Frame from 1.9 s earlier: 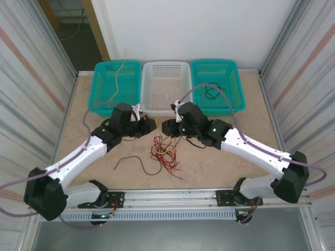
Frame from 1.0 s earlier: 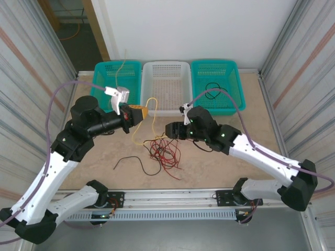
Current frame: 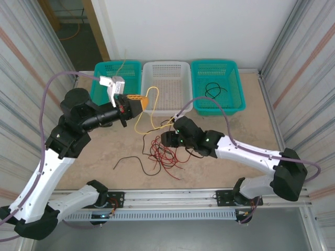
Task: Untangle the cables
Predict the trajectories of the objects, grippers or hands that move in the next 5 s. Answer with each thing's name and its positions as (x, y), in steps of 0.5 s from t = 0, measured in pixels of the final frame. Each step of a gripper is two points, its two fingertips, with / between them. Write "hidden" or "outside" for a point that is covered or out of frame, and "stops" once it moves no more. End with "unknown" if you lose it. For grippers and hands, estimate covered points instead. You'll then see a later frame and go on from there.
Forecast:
yellow cable: (151, 114) (148, 106) (146, 98) (137, 93) (121, 78) (113, 79) (114, 96) (119, 101) stops
black cable: (154, 136) (155, 131) (156, 125) (159, 115) (185, 145) (188, 137) (189, 131) (193, 118) (216, 95) (221, 82) (208, 84)
robot's left gripper: (148, 100)/(148, 100) (143, 91)/(143, 92) (137, 80)/(137, 80) (130, 71)/(130, 71) (105, 61)/(106, 60) (101, 64)/(102, 64) (100, 69)/(110, 62) (113, 77)/(123, 73) (134, 117)/(144, 118) (135, 137)/(145, 138) (134, 141)/(144, 142)
robot's right gripper: (163, 137)/(172, 135) (163, 134)/(175, 131) (144, 139)/(157, 129) (151, 136)/(151, 136) (182, 139)/(182, 139) (182, 135)/(182, 135) (184, 130)/(184, 130) (187, 117)/(187, 117) (210, 75)/(210, 75) (218, 60)/(219, 61) (204, 73)/(212, 76)

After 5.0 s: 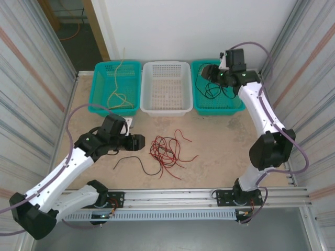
black cable: (144, 163) (144, 163) (144, 163) (144, 161) (146, 151) (147, 140) (154, 120) (156, 107) (163, 101) (189, 82) (216, 63)
robot's left gripper: (134, 141)/(144, 142) (131, 156)/(137, 155) (115, 162)/(123, 158) (114, 164)/(123, 160) (118, 161)/(120, 160) (130, 137)/(131, 137) (139, 106)/(139, 106) (141, 90)/(142, 90) (140, 88)/(140, 88) (143, 105)/(155, 108) (157, 124)/(169, 128)
robot's right gripper: (204, 73)/(212, 77) (168, 133)/(175, 132) (160, 142)/(166, 140) (161, 140)/(166, 139) (161, 139)/(166, 138) (159, 136)/(166, 135) (152, 128)/(162, 126) (155, 116)/(162, 114) (156, 115)/(156, 115) (167, 105)/(167, 105) (198, 79)/(199, 79)

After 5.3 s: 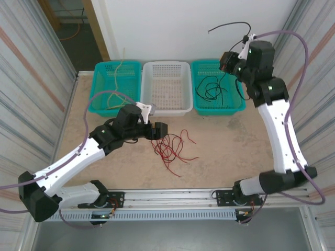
black cable: (232, 52) (226, 68) (220, 84) (217, 92) stops
black cable: (167, 144) (167, 144) (167, 144) (167, 144) (167, 144) (168, 144) (166, 139) (160, 145) (156, 143) stops
red cable: (164, 145) (164, 145) (164, 145) (164, 145) (164, 145) (164, 143) (161, 129) (160, 119) (161, 125) (164, 115) (166, 106)
red cable: (173, 144) (173, 144) (173, 144) (173, 144) (173, 144) (173, 144) (169, 138) (164, 141) (165, 143) (165, 143) (166, 145)
red cable: (167, 155) (167, 155) (167, 155) (167, 155) (167, 155) (167, 155) (165, 143) (162, 145) (159, 146) (157, 142) (156, 149)
red cable: (173, 152) (173, 152) (173, 152) (173, 152) (173, 152) (173, 152) (169, 142) (163, 143) (159, 142) (157, 141) (157, 145)
robot's left gripper: (157, 126)/(168, 129) (153, 132)/(165, 134) (150, 136)/(161, 138) (150, 141)/(159, 142) (151, 140)/(158, 141) (155, 138)/(156, 138) (153, 119)/(154, 119) (154, 105)/(154, 105) (135, 94)/(143, 95) (152, 118)/(162, 123) (163, 120)/(166, 121)
robot's right gripper: (224, 56)/(224, 57) (218, 74)/(225, 79) (213, 82)/(222, 87) (183, 130)/(193, 130) (177, 128)/(187, 128) (177, 127)/(187, 128) (167, 129)/(177, 128) (154, 126)/(161, 123) (157, 125)/(157, 124) (164, 105)/(165, 105) (165, 104)/(166, 104)

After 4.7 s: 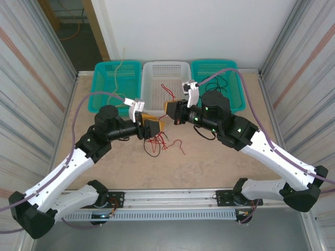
black cable: (154, 142) (154, 144) (154, 143) (154, 143) (154, 143) (154, 143) (154, 143) (154, 143) (154, 143) (154, 143) (158, 136)
red cable: (165, 106) (166, 106) (159, 98) (151, 77) (155, 66) (161, 75) (167, 84) (170, 89) stops
red cable: (165, 142) (166, 147) (165, 147) (165, 147) (165, 147) (165, 147) (165, 147) (165, 147) (165, 147) (165, 147) (164, 133)
red cable: (156, 140) (155, 154) (155, 155) (155, 155) (155, 155) (155, 155) (155, 155) (155, 155) (155, 155) (155, 154) (156, 142)
red cable: (157, 140) (157, 149) (157, 149) (157, 149) (157, 149) (157, 149) (157, 149) (157, 149) (157, 149) (157, 149) (157, 137)
robot's left gripper: (157, 119)/(164, 124) (166, 119)/(166, 119) (155, 102)/(155, 102) (143, 74)/(143, 74) (149, 59)/(149, 59) (159, 65)/(159, 65) (155, 68)/(166, 65) (137, 97)/(146, 95) (131, 131)/(138, 129) (135, 135)/(142, 132) (151, 137)/(158, 137)
robot's right gripper: (165, 104)/(166, 103) (164, 104)/(166, 104) (166, 112)/(176, 111) (161, 135)/(170, 136) (162, 144)/(170, 146) (170, 141)/(184, 142) (177, 134)/(190, 135) (167, 136)/(178, 136) (153, 149)/(161, 147) (159, 150)/(160, 150) (159, 134)/(159, 134)

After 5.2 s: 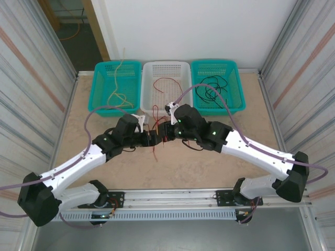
black cable: (160, 133) (163, 136) (169, 130) (165, 129) (157, 132) (154, 139) (158, 138) stops
red cable: (163, 127) (164, 123) (168, 117) (169, 112) (177, 106) (193, 100) (213, 95) (197, 99) (177, 105) stops
red cable: (156, 137) (162, 135) (172, 138) (169, 137) (163, 140) (160, 143) (160, 145) (159, 147) (158, 150) stops
red cable: (157, 133) (156, 131) (156, 132) (152, 132) (146, 135) (137, 143) (136, 146) (149, 152) (161, 157) stops
robot's left gripper: (152, 137)/(162, 137) (155, 136)/(161, 135) (155, 142)/(160, 141) (152, 140)/(153, 140) (143, 142)/(144, 142) (136, 149)/(137, 149) (135, 153)/(136, 153) (130, 129)/(143, 127) (142, 113)/(152, 112) (154, 119)/(157, 118) (155, 119)/(156, 119)
robot's right gripper: (157, 128)/(158, 128) (157, 125)/(157, 125) (167, 113)/(168, 113) (173, 108)/(173, 107) (186, 103)/(186, 103) (218, 94)/(218, 94) (228, 93)/(228, 93) (203, 94)/(204, 94) (185, 101)/(185, 101) (181, 101)/(181, 101) (181, 101)/(181, 101)

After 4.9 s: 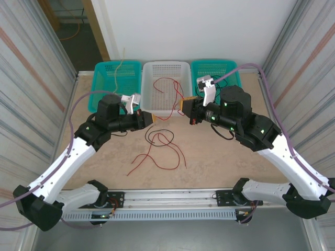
black cable: (159, 137) (159, 137) (159, 137) (159, 137) (159, 137) (159, 137) (159, 137) (159, 137) (156, 135) (152, 131) (149, 132)
red cable: (175, 105) (174, 102) (180, 100) (176, 81) (173, 62) (168, 83) (169, 94) stops
red cable: (158, 150) (158, 150) (158, 150) (158, 150) (158, 150) (158, 150) (158, 150) (158, 150) (156, 149) (152, 147) (149, 146)
robot's left gripper: (155, 119)/(156, 119) (147, 118)/(147, 118) (132, 120)/(132, 120) (130, 91)/(130, 91) (133, 60)/(133, 60) (138, 70)/(145, 65) (138, 88)/(149, 86) (131, 129)/(140, 128) (134, 134)/(142, 133) (135, 132)/(144, 130) (139, 128)/(148, 125)
robot's right gripper: (181, 101)/(181, 101) (188, 99)/(189, 99) (204, 94)/(204, 94) (195, 95)/(200, 95) (199, 97)/(205, 97) (199, 99)/(203, 100) (182, 110)/(188, 110) (177, 143)/(184, 142) (177, 151)/(182, 150) (169, 141)/(169, 141) (164, 132)/(164, 132)

